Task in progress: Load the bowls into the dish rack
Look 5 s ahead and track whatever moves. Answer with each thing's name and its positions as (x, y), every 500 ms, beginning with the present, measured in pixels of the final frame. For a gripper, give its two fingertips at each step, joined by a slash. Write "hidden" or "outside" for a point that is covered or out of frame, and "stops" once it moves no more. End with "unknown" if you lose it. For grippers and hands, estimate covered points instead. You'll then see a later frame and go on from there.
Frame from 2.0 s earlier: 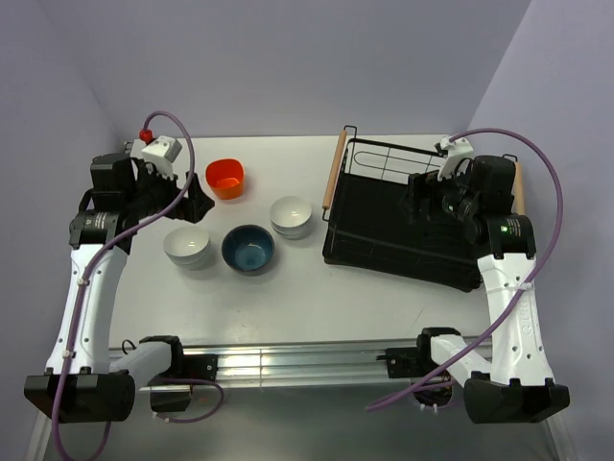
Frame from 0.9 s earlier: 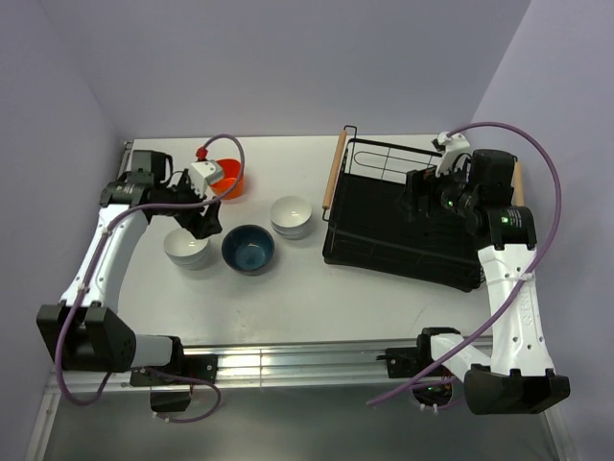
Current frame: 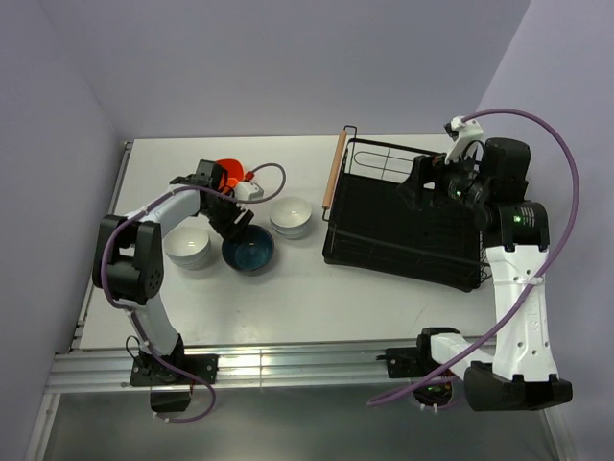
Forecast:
dark blue bowl: (248, 250) (248, 250) (249, 252) (246, 251) (253, 201) (287, 157) (346, 163) (371, 161) (392, 168) (396, 166) (402, 171)
robot's left gripper: (232, 229)/(242, 242) (238, 240)/(242, 245) (242, 239)/(243, 241) (238, 243)/(240, 245) (244, 186)/(246, 188) (278, 139)/(281, 141) (339, 151)/(341, 152) (365, 149)/(367, 150) (385, 159)/(387, 160) (391, 157)/(392, 158) (399, 165)/(401, 166)
robot's right gripper: (399, 187)/(433, 178) (396, 188)/(428, 180) (395, 188)/(427, 180) (394, 189)/(425, 180) (390, 186)/(420, 178) (403, 172)/(429, 166) (412, 172)/(435, 169) (408, 166)/(425, 167) (406, 174)/(422, 173) (402, 179)/(415, 181) (403, 176)/(417, 180)

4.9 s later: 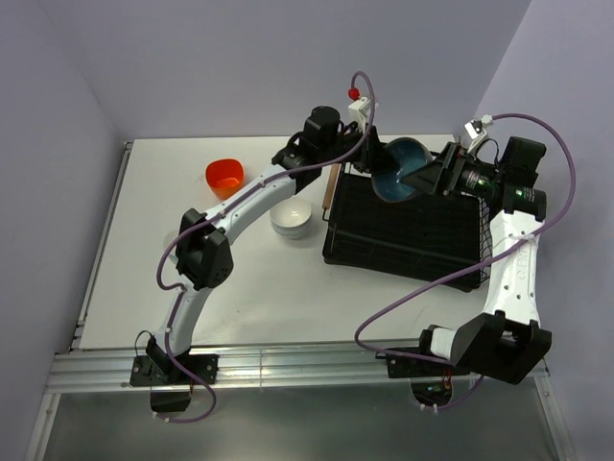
dark blue bowl: (402, 170) (406, 174) (407, 176) (409, 177) (415, 179) (424, 185) (436, 195) (448, 201) (462, 205) (475, 208) (474, 207)
robot's left gripper: (397, 164)/(399, 165) (401, 168)/(403, 169) (400, 168)/(403, 169) (399, 164)/(410, 169) (394, 161)/(412, 170) (383, 160)/(404, 168) (373, 137)/(394, 145) (359, 133)/(381, 139) (353, 132)/(375, 137) (348, 133)/(370, 139) (336, 131)/(359, 140)
robot's right gripper: (402, 177)/(416, 181) (405, 178)/(418, 182) (405, 178)/(417, 183) (406, 177)/(418, 183) (413, 179)/(427, 185) (419, 186)/(437, 193) (429, 196)/(449, 204) (437, 202)/(461, 211) (452, 203)/(478, 211) (461, 208)/(489, 215) (458, 206)/(487, 206)

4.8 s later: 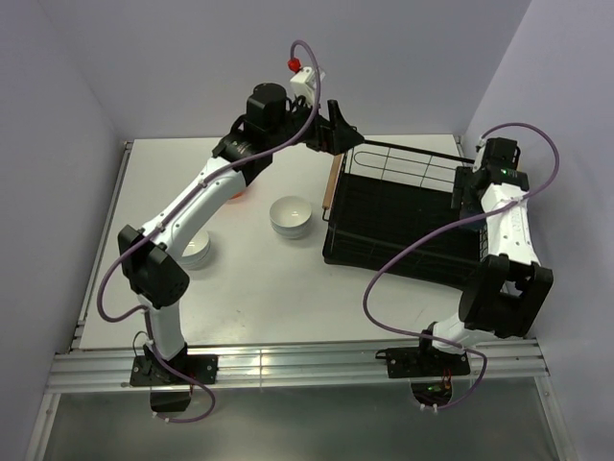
dark blue bowl: (477, 207) (469, 205) (462, 204) (460, 204) (460, 204) (460, 204) (459, 204) (455, 204) (455, 206) (451, 208) (446, 208)
robot's left gripper: (340, 131)/(363, 139) (332, 133)/(356, 143) (328, 135)/(353, 144) (326, 133)/(351, 143) (325, 134)/(351, 145) (325, 134)/(350, 145) (326, 134)/(351, 145) (325, 136)/(350, 147) (324, 137)/(349, 148) (321, 138)/(345, 149) (303, 140)/(328, 149)
robot's right gripper: (459, 207)/(488, 210) (460, 201)/(489, 199) (454, 203)/(481, 197) (453, 202)/(479, 195) (444, 206)/(476, 198) (440, 203)/(472, 195) (441, 203)/(473, 194) (434, 205)/(466, 194) stops

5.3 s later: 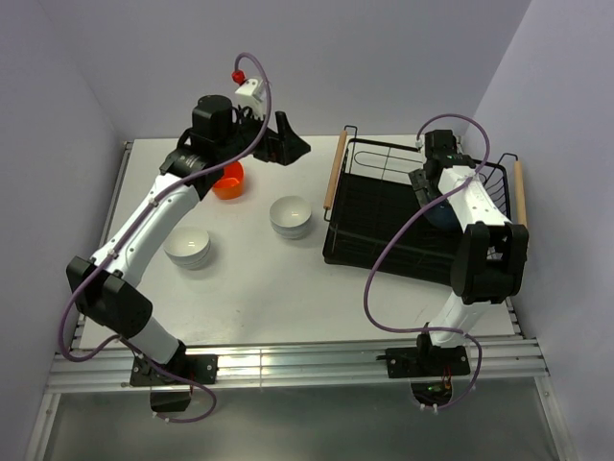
orange bowl: (225, 179) (225, 179) (225, 179) (225, 179) (225, 179) (225, 179) (227, 171) (242, 125) (319, 122) (369, 144) (375, 147)
robot's left gripper: (284, 140)/(309, 147) (263, 155)/(288, 159) (240, 156)/(265, 156) (214, 157)/(235, 153) (204, 168)/(219, 165) (205, 181)/(214, 178) (216, 186)/(216, 186) (218, 123)/(218, 123) (316, 126)/(316, 126) (359, 146)/(359, 146) (364, 148)/(364, 148)
robot's right gripper: (435, 206)/(466, 194) (440, 200)/(472, 188) (439, 195)/(471, 183) (426, 174)/(461, 165) (410, 163)/(445, 159) (405, 163)/(439, 166) (395, 156)/(424, 163) (382, 145)/(407, 152) (389, 157)/(416, 156) (386, 156)/(410, 161) (377, 154)/(401, 162)

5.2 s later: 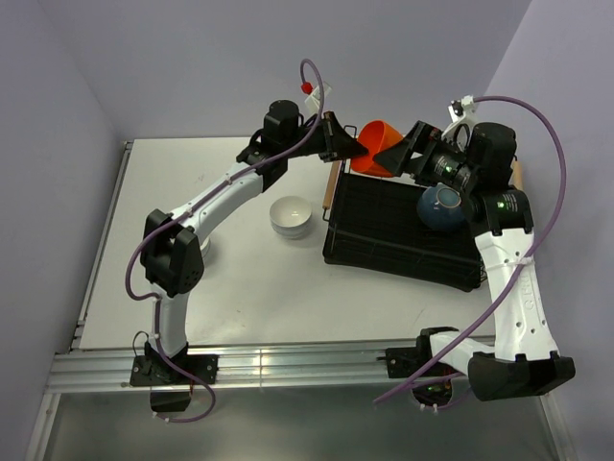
orange bowl: (378, 149) (379, 149) (378, 150) (390, 152) (418, 167) (452, 203) (465, 233) (466, 237) (461, 238) stops
robot's left gripper: (368, 152)/(368, 152) (368, 151)/(368, 151) (367, 152)/(367, 152) (369, 160)/(382, 159) (339, 136)/(357, 137) (303, 139)/(326, 144) (273, 150)/(300, 148) (258, 151)/(284, 148) (255, 150)/(281, 146) stops
robot's right gripper: (375, 155)/(399, 163) (375, 153)/(400, 163) (376, 153)/(398, 162) (380, 151)/(405, 160) (410, 164)/(441, 171) (439, 204)/(475, 203) (449, 234)/(483, 228) (449, 240)/(480, 230) (448, 243)/(477, 231) (446, 247)/(478, 233) (441, 251)/(473, 235)

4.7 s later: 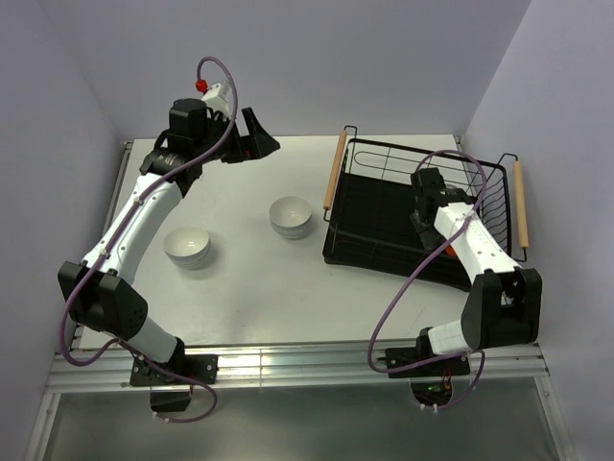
white bowl: (187, 245) (187, 245) (187, 245) (187, 245) (187, 245) (187, 245) (187, 245) (188, 245) (196, 225) (215, 174) (293, 170)
robot's left gripper: (252, 149)/(278, 145) (253, 148)/(278, 143) (248, 146)/(274, 142) (217, 158)/(245, 158) (165, 208)/(184, 226) (180, 243)/(183, 266) (190, 249)/(189, 265) (193, 261)/(192, 265) (191, 254)/(191, 254) (219, 203)/(219, 203) (301, 200)/(301, 200)
robot's right gripper: (445, 248)/(477, 233) (440, 254)/(472, 238) (437, 231)/(471, 217) (434, 172)/(475, 161) (390, 178)/(423, 167) (376, 182)/(406, 174) (376, 185)/(406, 178) (377, 187)/(406, 179) (375, 187)/(405, 179) (375, 165)/(406, 162) (397, 151)/(418, 156)

